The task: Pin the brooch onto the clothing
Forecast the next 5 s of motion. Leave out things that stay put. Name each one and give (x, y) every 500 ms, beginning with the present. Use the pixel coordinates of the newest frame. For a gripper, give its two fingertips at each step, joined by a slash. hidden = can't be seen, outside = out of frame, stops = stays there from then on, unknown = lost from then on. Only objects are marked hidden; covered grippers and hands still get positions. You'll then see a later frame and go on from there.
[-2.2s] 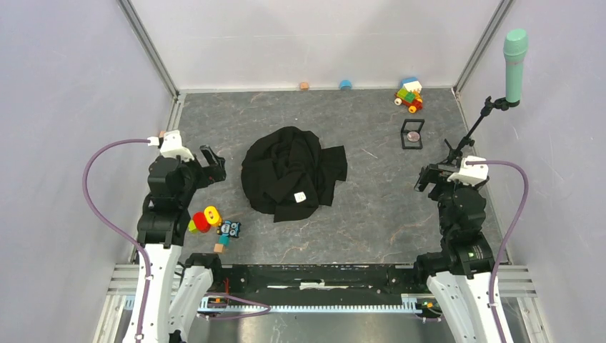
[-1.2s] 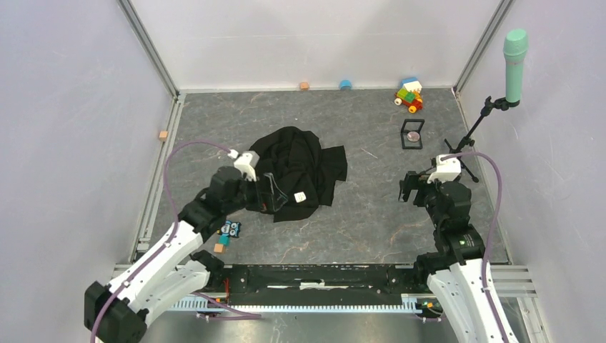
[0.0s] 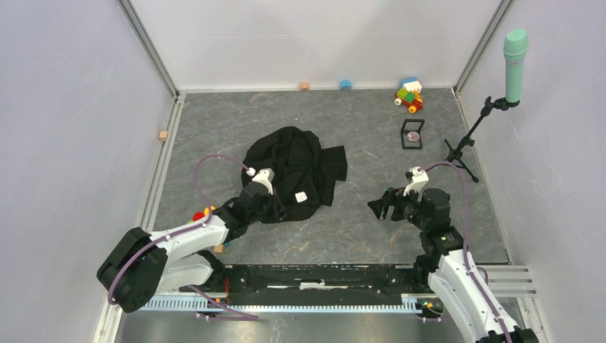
black button-up shirt: (293, 172) (293, 173) (293, 174) (299, 178) (313, 181) (327, 182) (327, 182) (321, 168) (310, 154) (308, 149) (317, 154)
robot's left gripper: (285, 211)/(286, 211) (289, 212)/(289, 212) (291, 214)/(291, 214) (320, 226)/(320, 226) (316, 210)/(337, 219) (269, 177)/(292, 173) (276, 165)/(296, 163) (265, 135)/(265, 135) (172, 75)/(172, 75) (142, 83)/(142, 83) (137, 97)/(137, 97)
robot's right gripper: (368, 203)/(385, 199) (333, 215)/(342, 210) (313, 207)/(317, 205) (338, 193)/(338, 193) (379, 194)/(379, 194) (389, 195)/(389, 195) (387, 196)/(387, 196) (395, 161)/(395, 161) (482, 82)/(482, 82) (495, 66)/(495, 66) (539, 73)/(539, 73)

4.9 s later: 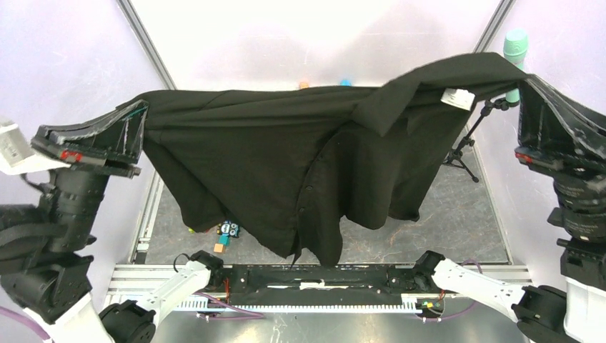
black button-up shirt: (318, 153) (310, 164) (301, 176) (294, 186) stops
robot's left gripper: (142, 94)/(142, 94) (141, 90)/(141, 90) (208, 91)/(212, 90) (223, 110)/(248, 106) (240, 155)/(265, 152) (238, 169)/(263, 169) (269, 176)/(293, 179) (280, 199)/(301, 199) (278, 215)/(296, 216) (270, 224)/(289, 223) (282, 217)/(301, 214)
robot's right gripper: (530, 67)/(530, 67) (493, 49)/(493, 49) (375, 49)/(375, 49) (347, 114)/(368, 107) (365, 146)/(389, 138) (390, 192)/(417, 190) (391, 193)/(414, 193) (387, 204)/(403, 204) (386, 208)/(404, 210) (383, 211)/(403, 214) (358, 188)/(371, 186)

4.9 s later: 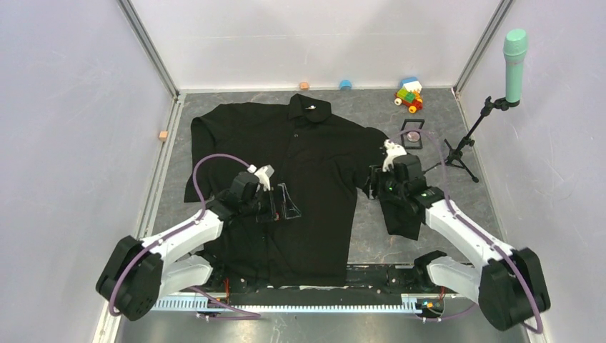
robot's left gripper: (281, 215)/(300, 213) (278, 223)/(297, 220) (274, 227)/(294, 224) (269, 229)/(289, 226) (272, 209)/(292, 209) (248, 149)/(272, 147) (224, 142)/(252, 140) stops
robot's right gripper: (363, 189)/(377, 187) (347, 192)/(356, 190) (354, 197)/(357, 196) (356, 207)/(356, 207) (350, 200)/(369, 197) (383, 154)/(410, 153) (392, 140)/(416, 139) (401, 135)/(423, 135) (401, 135)/(421, 135) (404, 135)/(416, 134) (403, 135)/(414, 135)

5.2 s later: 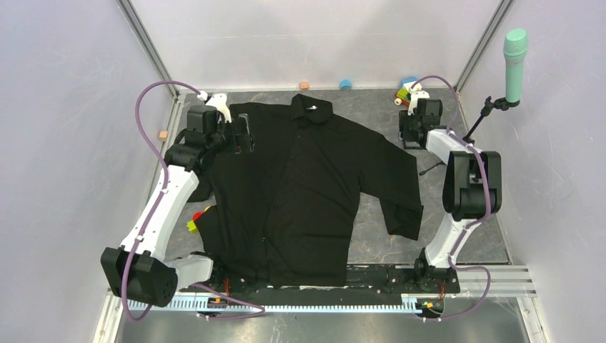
round brooch: hidden (348, 165) (317, 204) (308, 211) (307, 210) (306, 210) hidden hidden hidden (312, 189) (306, 195)
robot's left gripper: (227, 141)/(254, 140) (274, 181)/(294, 178) (292, 200)/(303, 195) (300, 208)/(305, 205) (306, 212)/(306, 212) (305, 206)/(305, 206) (303, 205)/(303, 205) (298, 205)/(305, 200) (285, 201)/(300, 196) (298, 193)/(304, 195) (298, 189)/(300, 192)
robot's right gripper: (401, 134)/(412, 134) (346, 167)/(355, 160) (311, 216)/(315, 204) (305, 218)/(309, 206) (302, 219)/(307, 207) (302, 223)/(313, 201) (300, 217)/(307, 204) (308, 203)/(308, 203) (322, 190)/(322, 190) (312, 190)/(312, 190) (308, 197)/(308, 197)

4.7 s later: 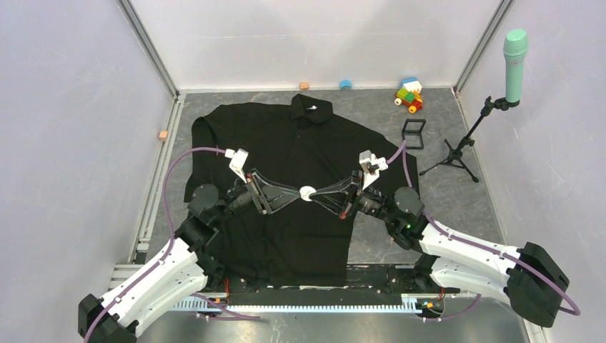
round brooch: (307, 193) (306, 197) (305, 199) (304, 205) (304, 206) (305, 206) (307, 205) (306, 202) (305, 202) (302, 217) (302, 224)
robot's left gripper: (297, 189)/(300, 192) (300, 192)/(302, 194) (302, 197)/(302, 197) (302, 202)/(302, 202) (302, 204)/(302, 204) (304, 203)/(304, 203) (304, 201)/(304, 201) (303, 200)/(303, 200) (301, 198)/(301, 198) (300, 215)/(300, 215) (301, 221)/(301, 221)
robot's right gripper: (310, 194)/(310, 194) (308, 198)/(308, 198) (306, 201)/(307, 198) (303, 199)/(306, 192) (304, 198)/(305, 195) (305, 201)/(307, 198) (305, 202)/(310, 196) (306, 206)/(316, 194) (311, 213)/(326, 196) (311, 209)/(315, 196) (306, 216)/(306, 210)

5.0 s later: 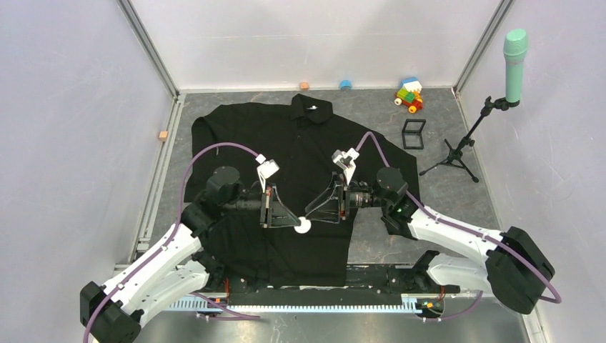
round brooch: (302, 225) (303, 222) (307, 213) (308, 200) (307, 195) (307, 193) (305, 199) (305, 203) stops
robot's left gripper: (301, 222)/(301, 222) (301, 221)/(301, 221) (295, 205)/(303, 215) (296, 194)/(299, 199) (303, 198)/(305, 203) (310, 197)/(310, 197) (308, 204)/(308, 204) (308, 209)/(308, 209) stops
robot's right gripper: (306, 216)/(306, 210) (303, 218)/(303, 217) (309, 207)/(309, 207) (313, 194)/(313, 194) (312, 190)/(312, 190) (311, 190)/(311, 190) (307, 198)/(309, 190) (301, 201)/(302, 197) stops

